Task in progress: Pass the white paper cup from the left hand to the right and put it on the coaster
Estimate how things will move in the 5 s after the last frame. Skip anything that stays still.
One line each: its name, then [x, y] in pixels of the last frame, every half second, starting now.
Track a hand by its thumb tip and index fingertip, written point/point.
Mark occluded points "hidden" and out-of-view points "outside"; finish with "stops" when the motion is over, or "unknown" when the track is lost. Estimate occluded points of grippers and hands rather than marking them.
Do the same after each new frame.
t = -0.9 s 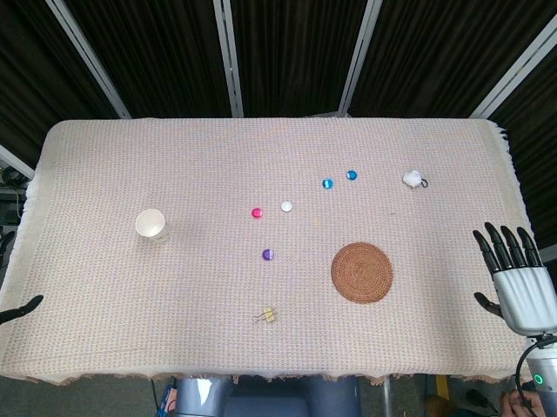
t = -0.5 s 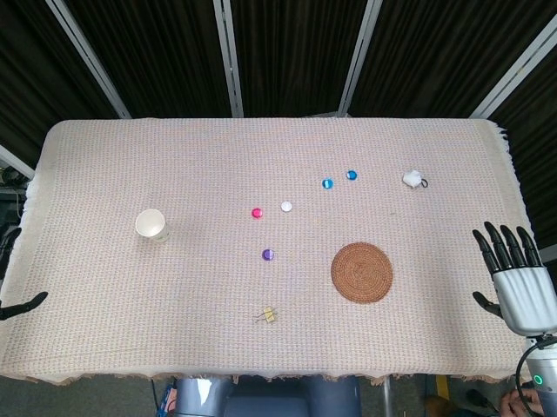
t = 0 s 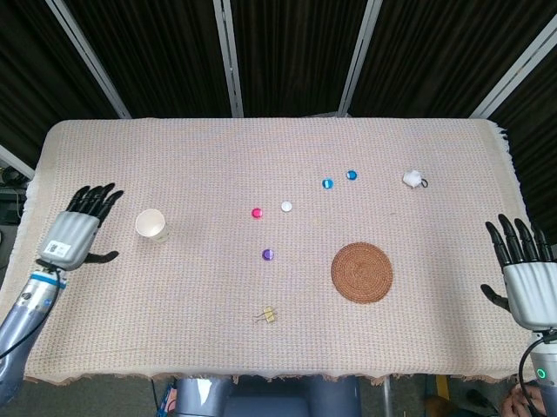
white paper cup: [152, 226] [152, 226] [154, 226] [175, 231] [243, 259] [257, 274] [255, 273] [254, 273] [254, 273] [255, 274] [261, 275]
left robot hand: [117, 253]/[123, 192] [144, 244]/[158, 190] [156, 238]/[165, 203] [178, 242]/[182, 219] [242, 272]/[253, 248] [249, 286]/[281, 248] [192, 252]/[204, 196] [111, 244]/[94, 180] [73, 248]/[46, 185] stops
right robot hand: [482, 286]/[486, 222] [486, 283]/[489, 220] [488, 282]/[493, 219] [492, 281]/[501, 217] [500, 278]/[513, 214] [507, 277]/[520, 213] [483, 281]/[488, 217] [421, 285]/[406, 226] [323, 293]/[285, 248] [269, 295]/[224, 264] [272, 287]/[242, 262]

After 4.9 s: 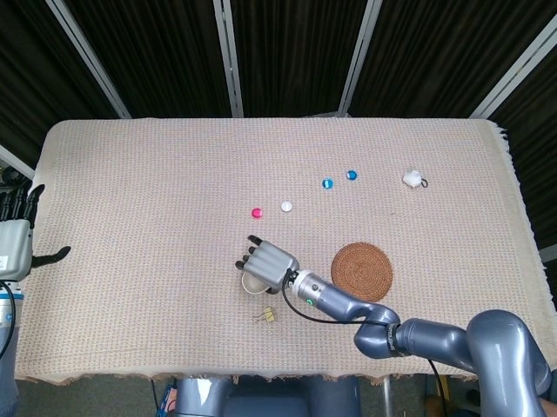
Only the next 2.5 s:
white paper cup: [257, 279] [277, 260] [349, 267] [371, 270] stops
left robot hand: [70, 248]/[44, 185] [75, 251]/[52, 188] [83, 254]/[64, 191] [86, 255]/[68, 193] stops
right robot hand: [268, 291]/[238, 266] [285, 273]/[262, 246] [352, 280]/[336, 251] [373, 284]/[359, 253] [373, 284]/[354, 239] [397, 282]/[386, 224]

